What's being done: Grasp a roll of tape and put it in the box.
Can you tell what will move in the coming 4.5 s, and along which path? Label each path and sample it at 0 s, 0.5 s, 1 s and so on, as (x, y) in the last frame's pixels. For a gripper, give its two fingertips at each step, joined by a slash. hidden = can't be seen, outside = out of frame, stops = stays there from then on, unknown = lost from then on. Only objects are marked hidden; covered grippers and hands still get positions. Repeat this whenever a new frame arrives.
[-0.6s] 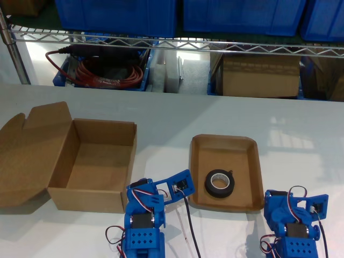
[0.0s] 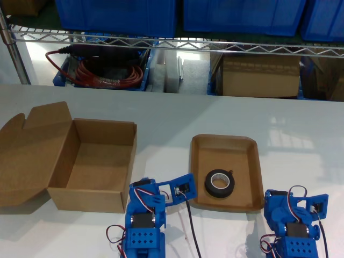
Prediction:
black tape roll: (219, 183) (219, 183) (219, 183) (219, 183) (217, 184) (173, 159) (110, 129) (84, 150) (84, 166) (85, 166)
left gripper: (144, 197)/(152, 195) (168, 191)/(178, 193) (192, 185)/(205, 192) (207, 181)/(220, 189) (207, 180)/(215, 184) (166, 158)/(172, 160) (108, 136)/(115, 134) (84, 147)/(94, 143) (102, 144)/(118, 138) (129, 139)/(144, 135)

